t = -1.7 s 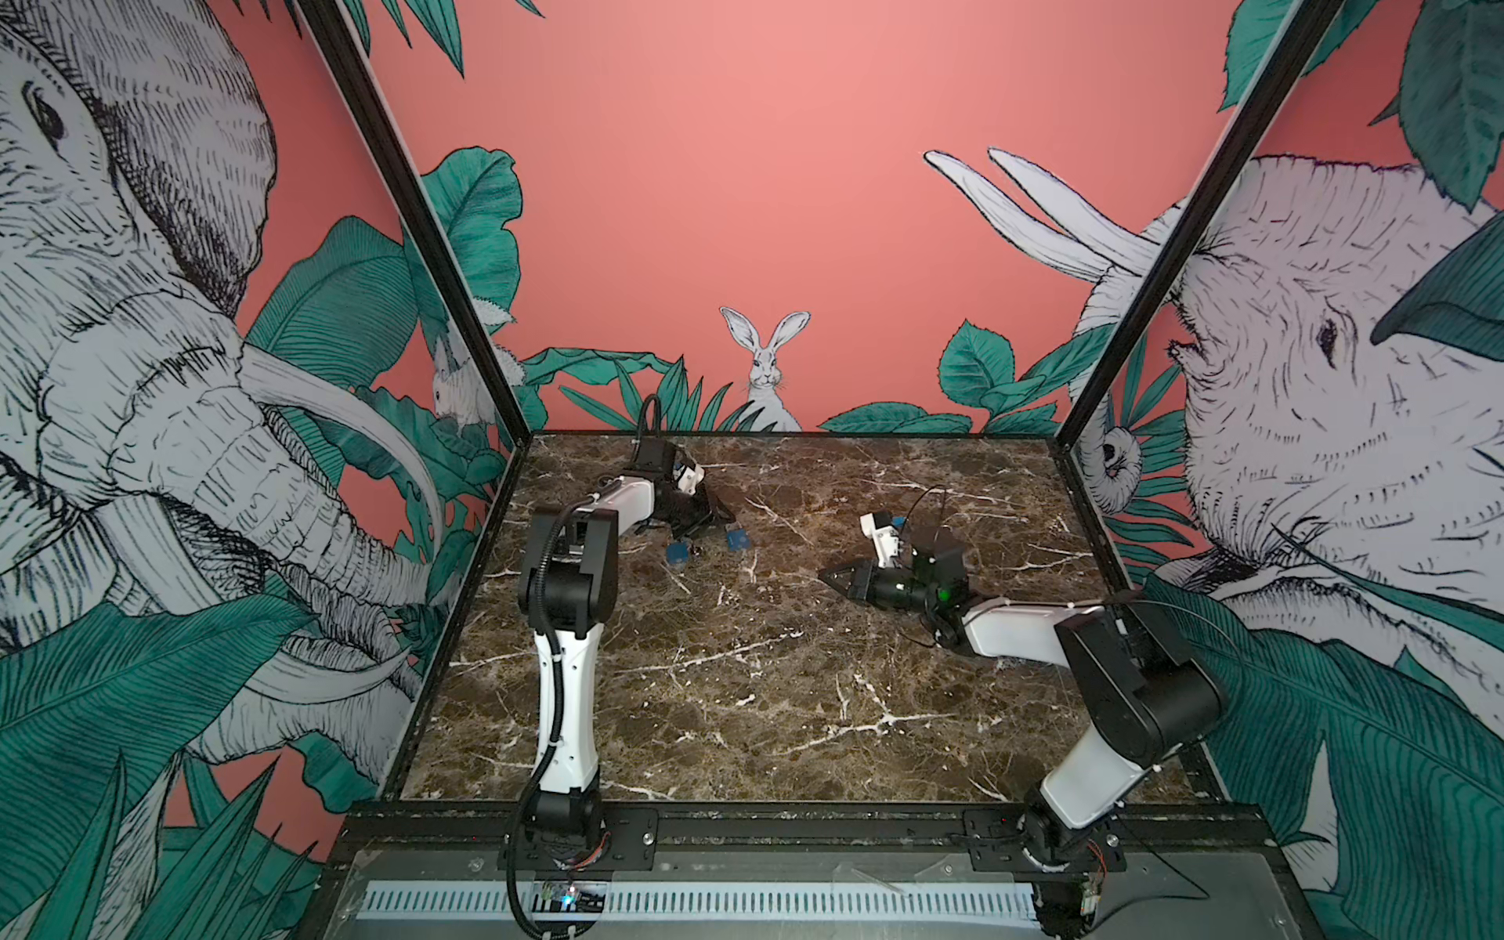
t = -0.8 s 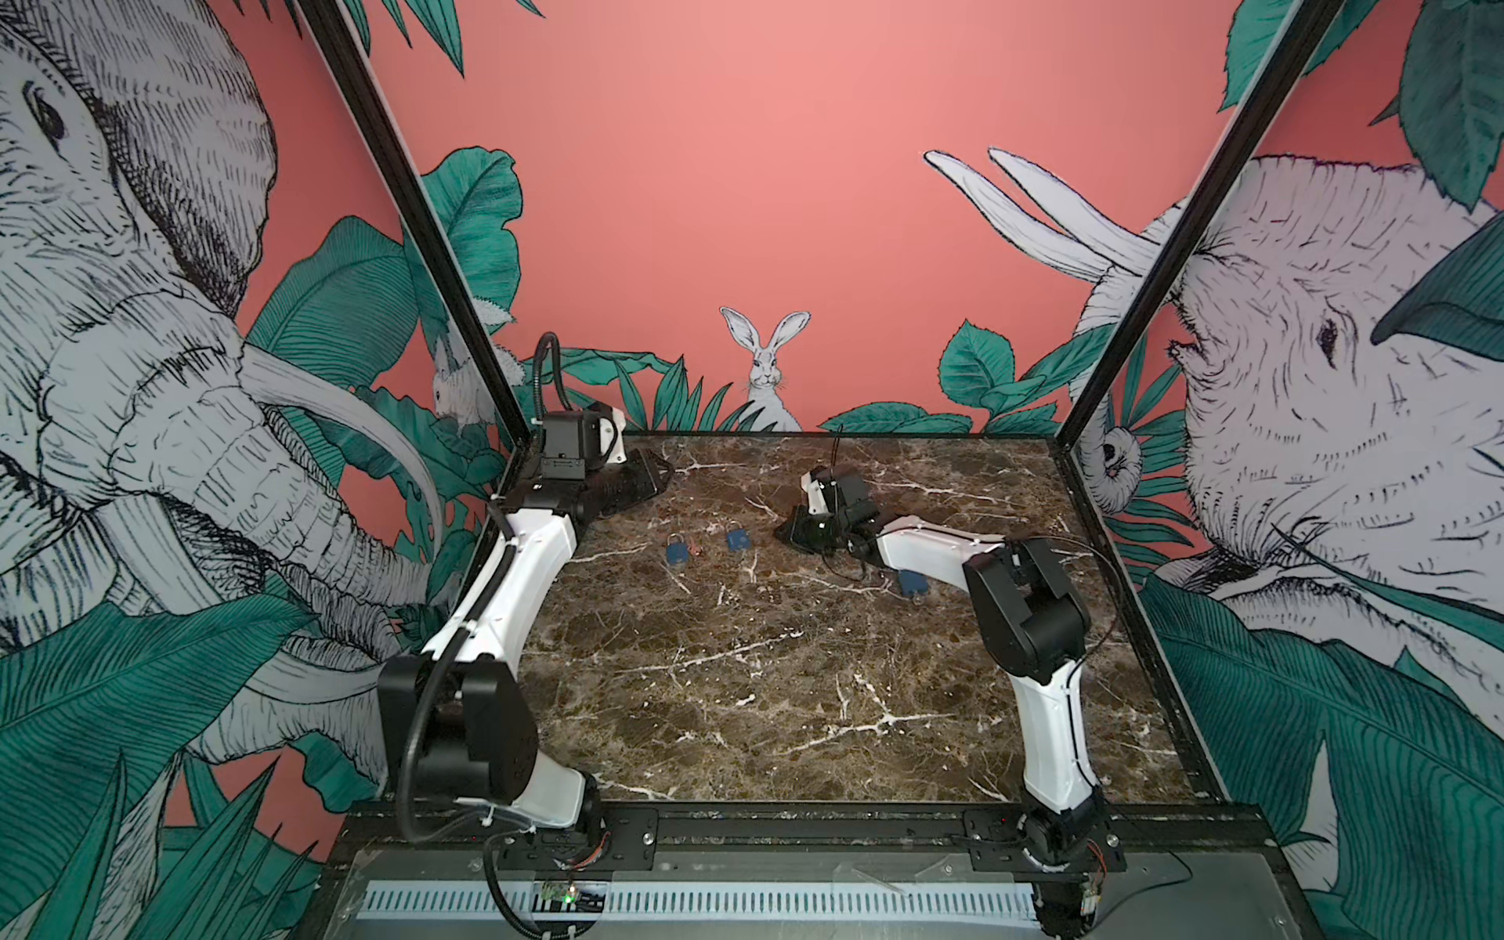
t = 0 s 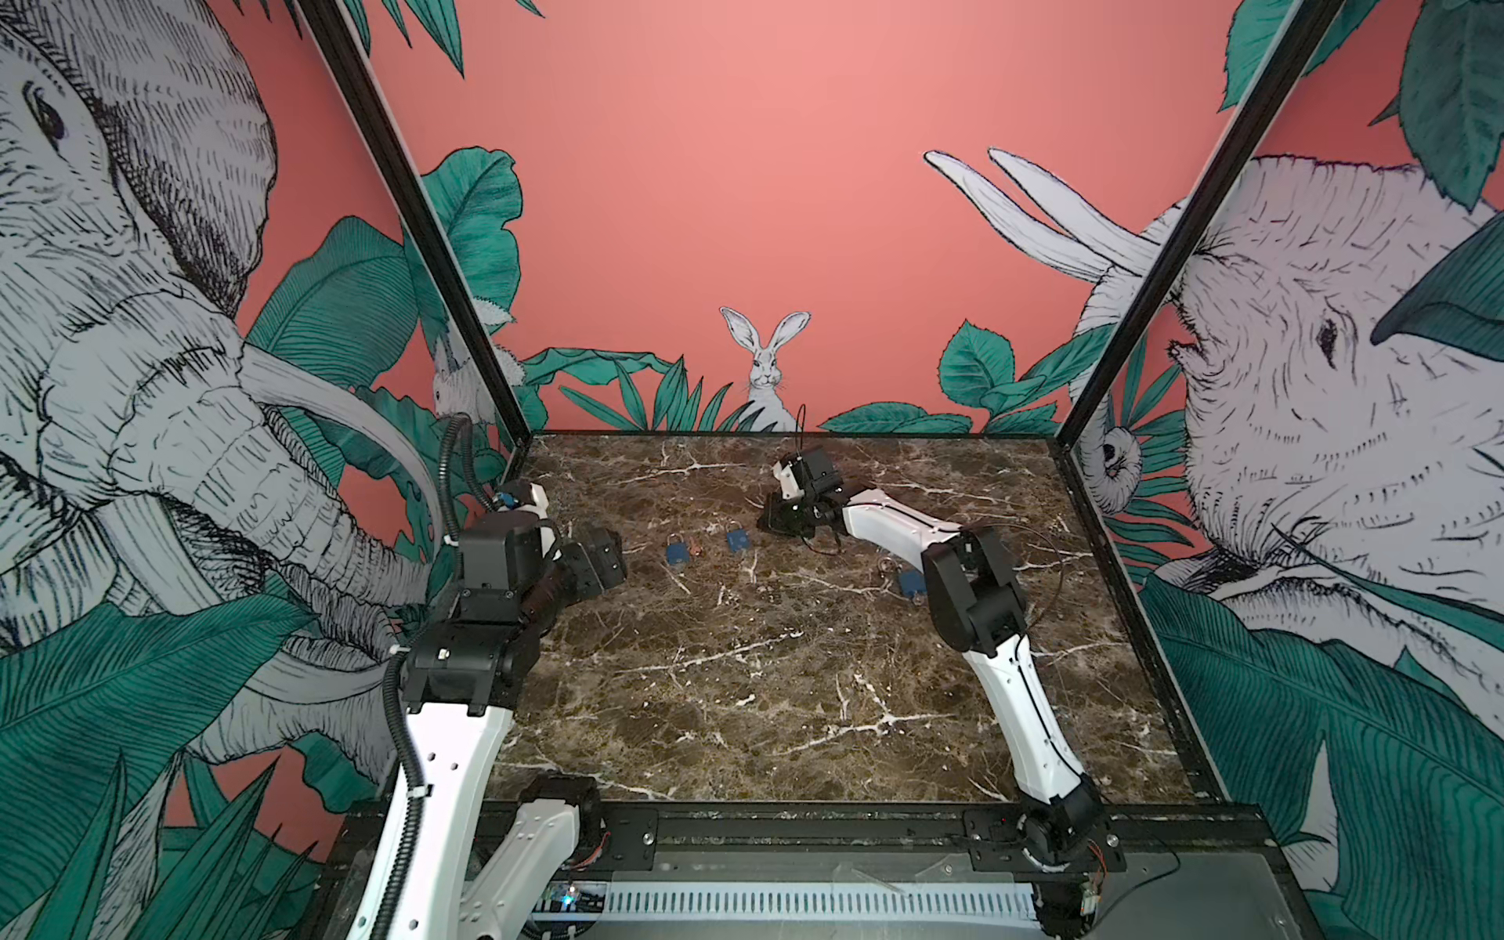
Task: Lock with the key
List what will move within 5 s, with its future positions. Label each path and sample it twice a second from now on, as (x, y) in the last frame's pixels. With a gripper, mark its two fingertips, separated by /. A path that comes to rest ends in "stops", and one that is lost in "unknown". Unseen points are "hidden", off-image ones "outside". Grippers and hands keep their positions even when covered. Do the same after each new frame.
robot's left gripper: (555, 562)/(616, 537) (540, 587)/(605, 558) (548, 593)/(611, 565) (557, 595)/(617, 567) (556, 597)/(616, 568) (578, 607)/(635, 577) (658, 601)/(716, 588) (660, 579)/(719, 565) (647, 570)/(707, 556) stops
robot's right gripper: (756, 524)/(757, 524) (745, 529)/(746, 529) (747, 536)/(747, 536) (757, 529)/(768, 532) (780, 506)/(822, 512) (871, 497)/(925, 498) (901, 578)/(954, 580) (896, 590)/(940, 589) (892, 580)/(929, 579) (897, 587)/(929, 585) (904, 588)/(924, 586)

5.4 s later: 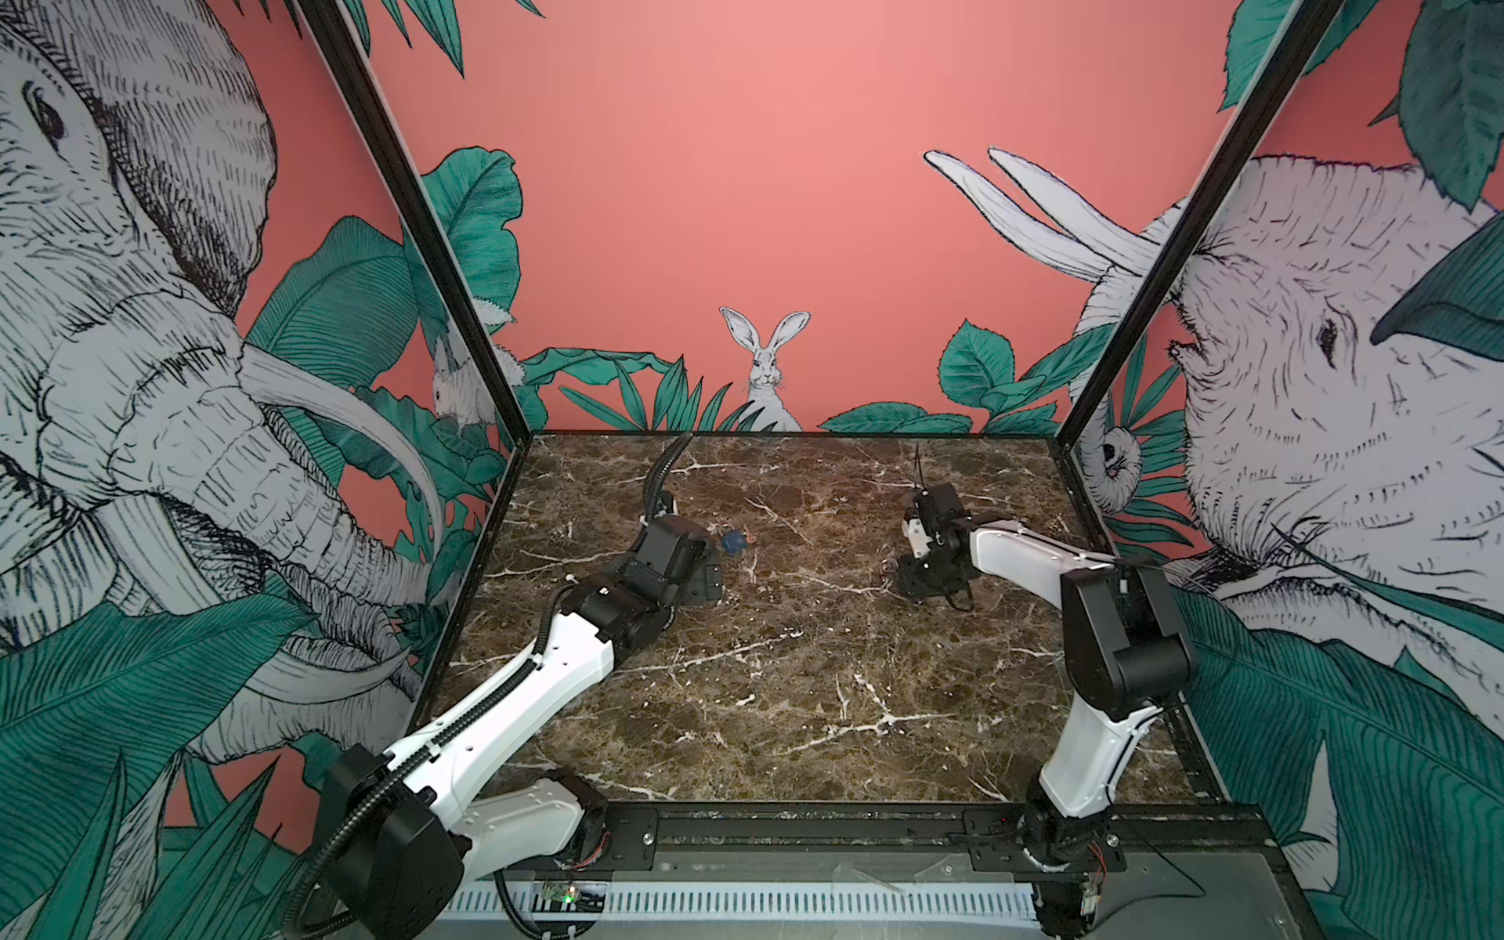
large blue padlock: (909, 578) (895, 564) (877, 570) (862, 585) (859, 582) (855, 580) (852, 580) (849, 577) (844, 575) stops
robot's left gripper: (644, 565)/(707, 560) (647, 548)/(711, 543) (696, 542)/(755, 542) (742, 529)/(795, 530) (780, 532)/(821, 529) (797, 544)/(834, 537) (811, 549)/(845, 542) stops
robot's right gripper: (900, 588)/(920, 587) (886, 570)/(905, 570) (866, 574)/(884, 573) (853, 595)/(871, 593) (852, 592)/(869, 590) (846, 588)/(862, 586) (844, 589)/(860, 587) (839, 586)/(855, 584) (833, 581)/(849, 579) stops

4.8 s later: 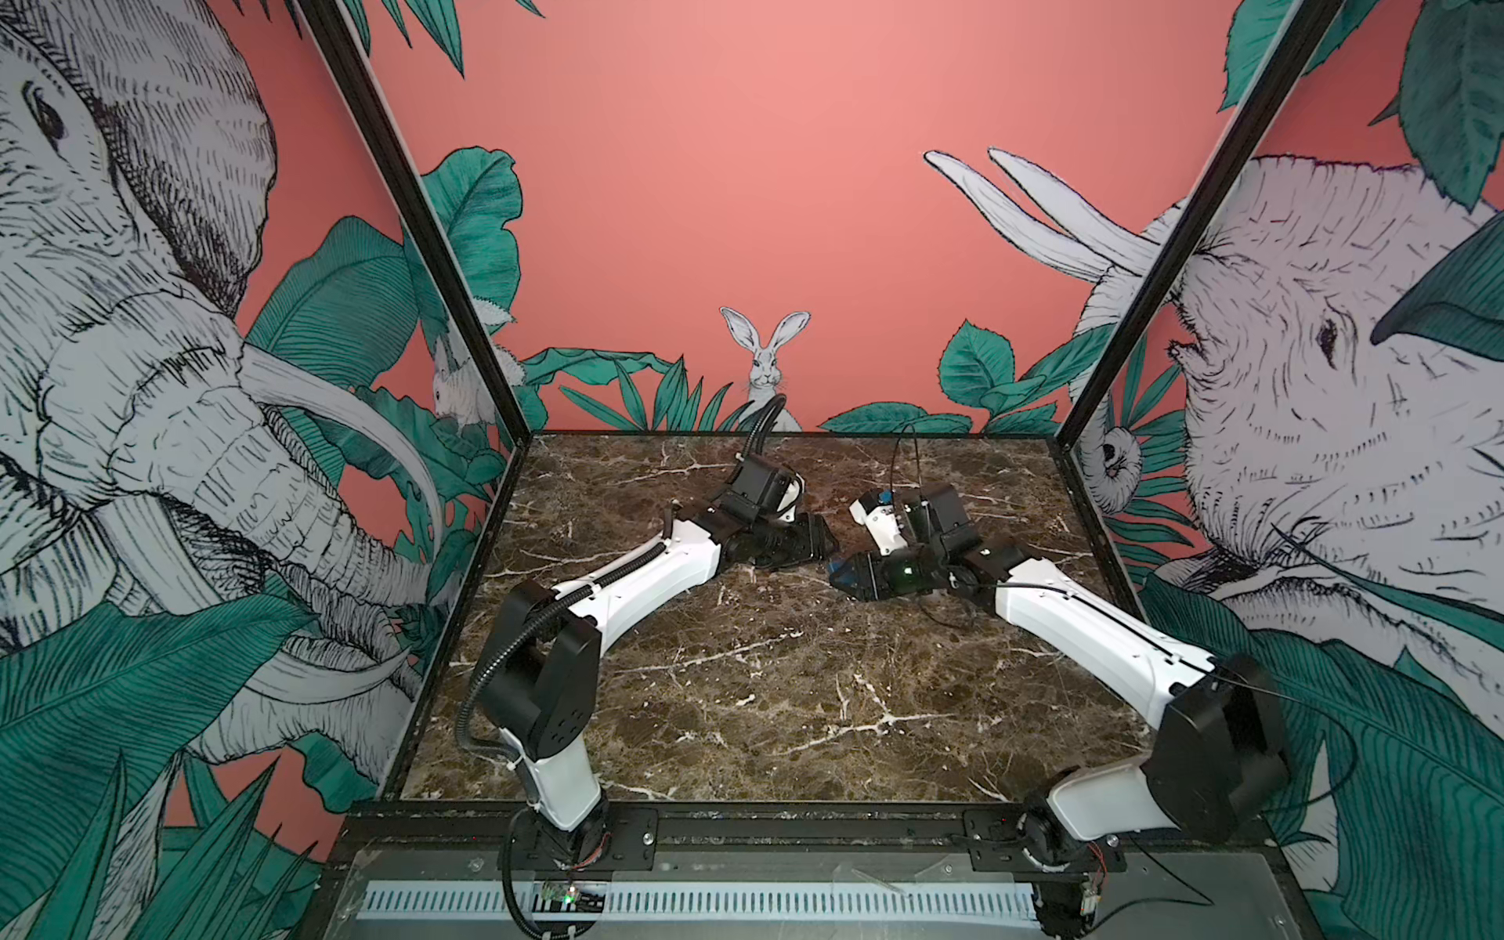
large blue padlock: (839, 569) (834, 573) (830, 573) (830, 573) (830, 573) (826, 573) (806, 573) (811, 566) (806, 555) (809, 543) (811, 533)
robot's left gripper: (810, 555)/(839, 547) (813, 554)/(836, 547) (819, 552)/(834, 548) (821, 549)/(830, 547) (824, 546)/(827, 545) (827, 542)/(828, 542) (818, 538)/(819, 538) (811, 536)/(813, 535) (810, 520)/(811, 520) (810, 503)/(811, 503) (810, 498)/(811, 497)
robot's right gripper: (831, 580)/(847, 577) (825, 583)/(842, 580) (819, 584)/(836, 581) (820, 585)/(837, 581) (821, 584)/(838, 580) (822, 584)/(839, 580) (816, 579)/(847, 572) (841, 570)/(870, 582) (841, 549)/(845, 580) (835, 530)/(828, 559) (826, 532)/(818, 563)

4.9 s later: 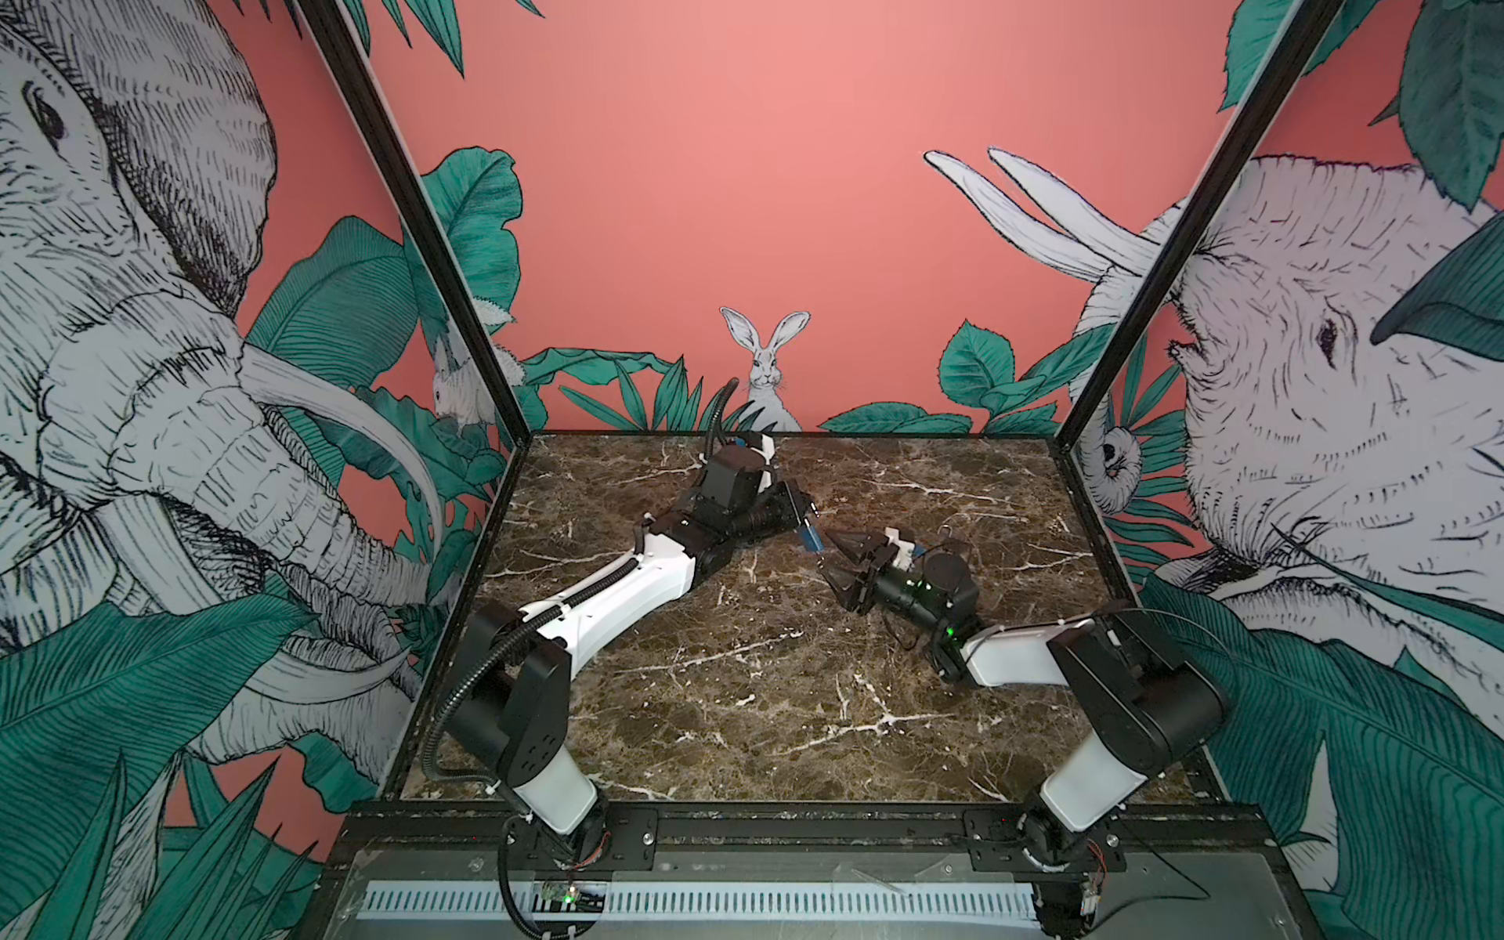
large blue padlock: (811, 533) (814, 531) (815, 529) (815, 530) (814, 530) (817, 526) (819, 518) (820, 508) (821, 496) (822, 485) (817, 480)
robot's left gripper: (810, 499)/(811, 498) (811, 494)/(813, 494) (814, 491)/(815, 491) (810, 498)/(811, 498) (806, 498)/(807, 497) (806, 497)/(807, 497) (807, 490)/(808, 489) (808, 487)/(809, 486) (811, 474)/(811, 473) (811, 460)/(812, 460) (810, 456)/(810, 456)
robot's right gripper: (826, 535)/(819, 565) (822, 530)/(811, 561) (822, 517)/(809, 546) (822, 519)/(811, 545) (824, 522)/(817, 539) (823, 524)/(819, 535) (824, 519)/(822, 526) (826, 517)/(823, 523) (826, 502)/(823, 507) (824, 488)/(822, 493) (822, 485)/(820, 490)

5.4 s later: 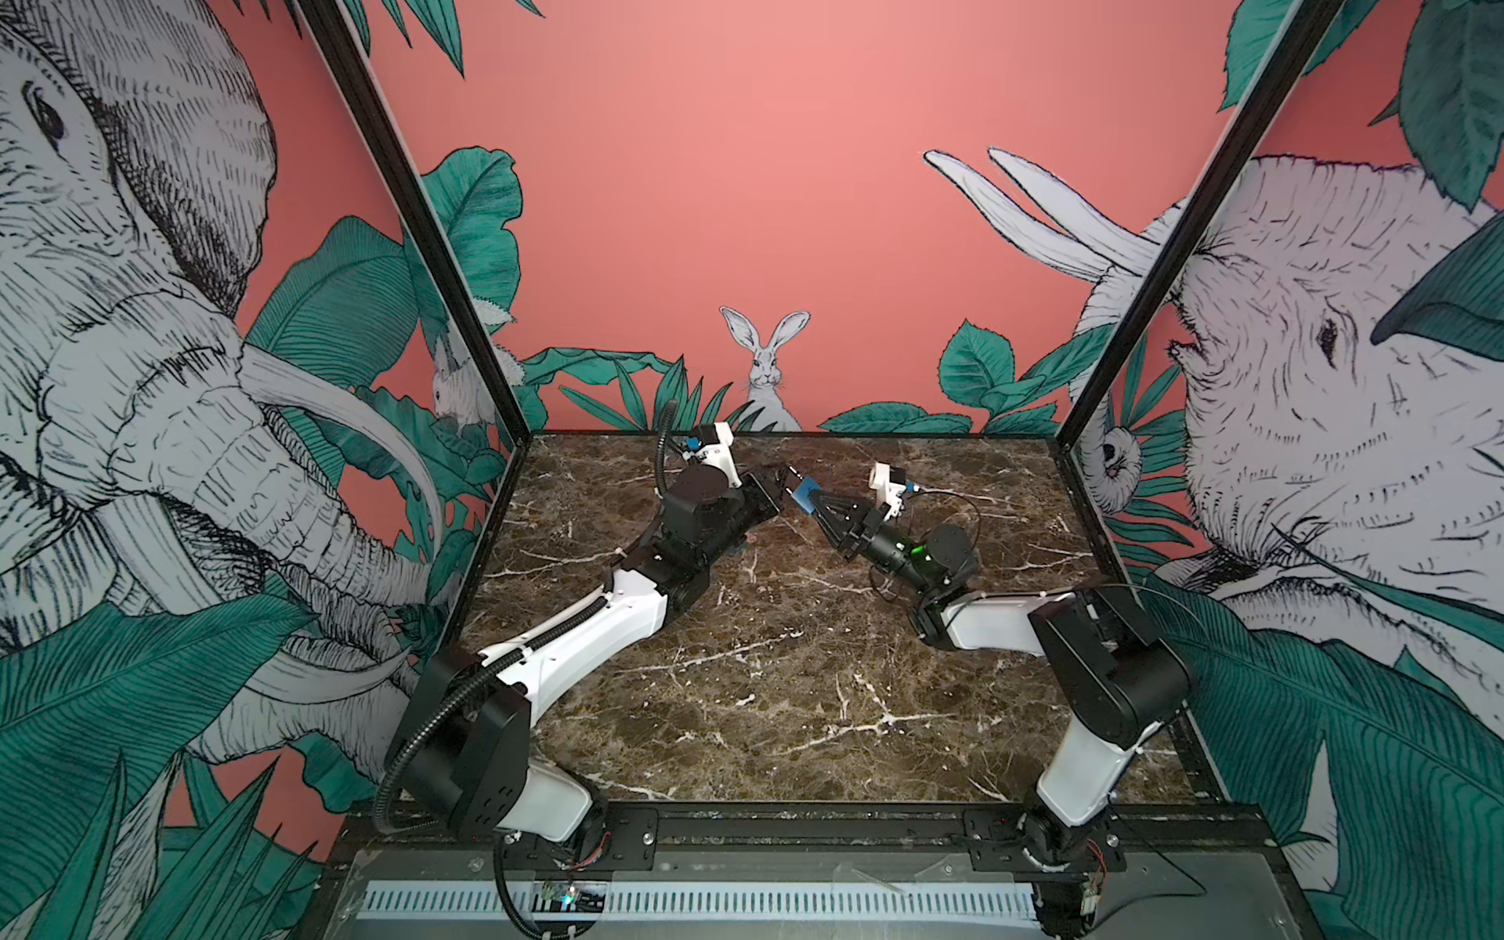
large blue padlock: (804, 491) (804, 484) (802, 472) (802, 459) (805, 444) (809, 457) (812, 486) (807, 502) stops
robot's left gripper: (791, 468)/(791, 468) (791, 461)/(792, 461) (792, 454)/(792, 454) (794, 437)/(795, 437) (804, 430)/(805, 430) (802, 429)/(802, 429) (805, 476)/(806, 476) stops
robot's right gripper: (810, 497)/(807, 501) (809, 489)/(807, 493) (806, 482)/(803, 486) (804, 463)/(802, 466) (808, 453)/(805, 457) (805, 450)/(802, 454) (790, 501)/(787, 516) (819, 509)/(815, 526) (818, 512)/(814, 528) stops

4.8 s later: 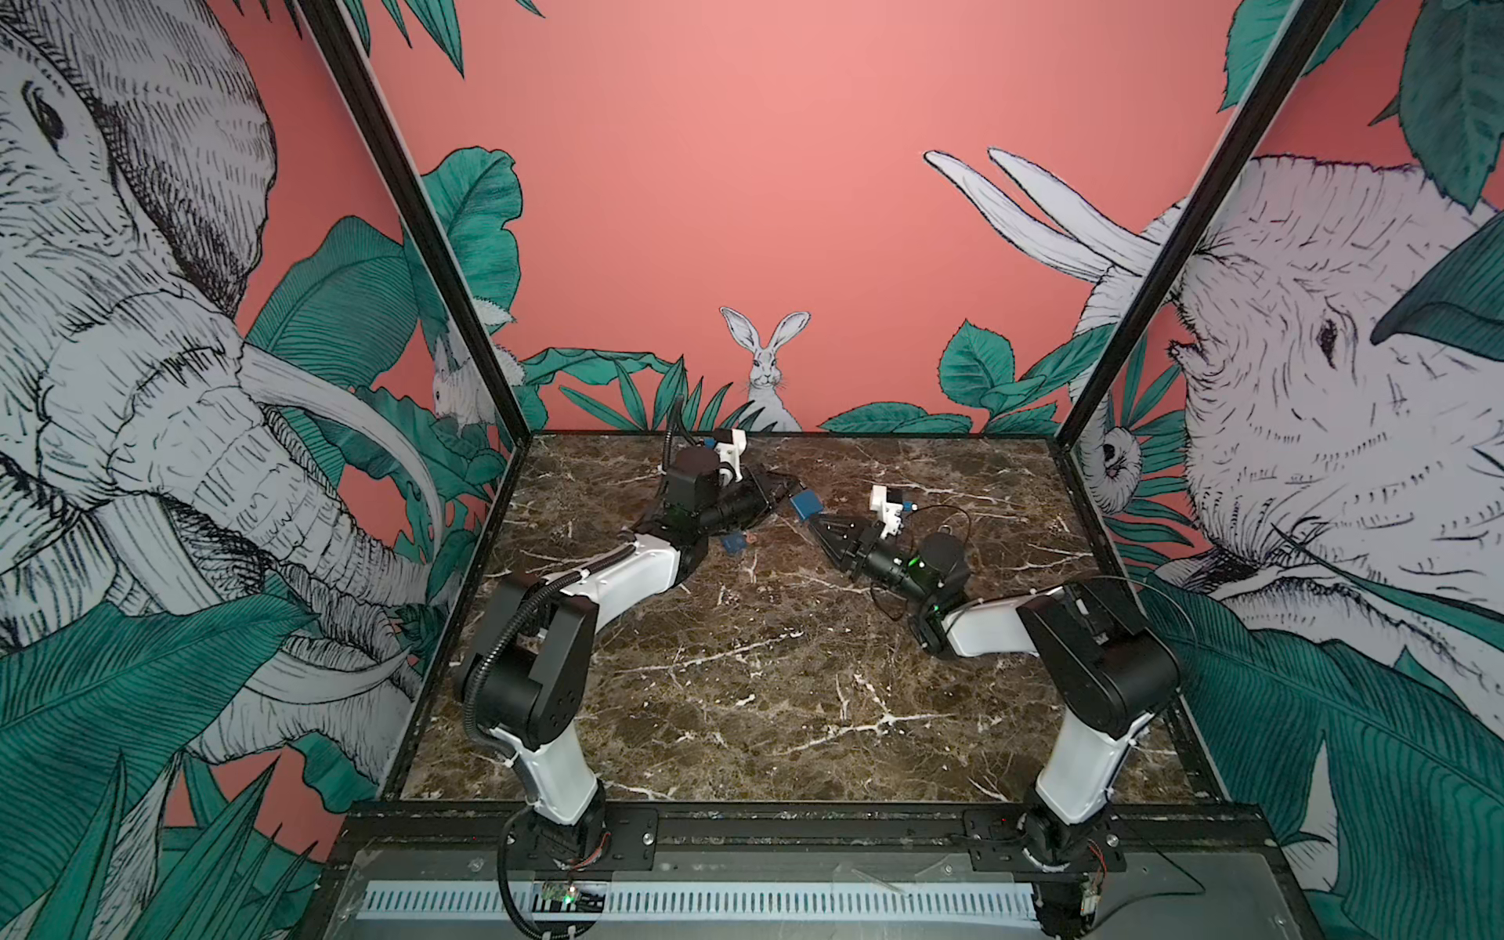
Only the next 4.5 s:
robot's left gripper: (797, 480)/(798, 480) (797, 478)/(798, 478) (799, 484)/(800, 483) (798, 478)/(798, 478) (771, 464)/(771, 464) (799, 467)/(800, 467) (799, 496)/(800, 495) (796, 506)/(796, 506) stops
robot's right gripper: (810, 519)/(809, 526) (810, 521)/(810, 522) (821, 528)/(821, 528) (826, 526)/(826, 526) (834, 528)/(834, 528) (872, 538)/(872, 538) (893, 541)/(893, 541) stops

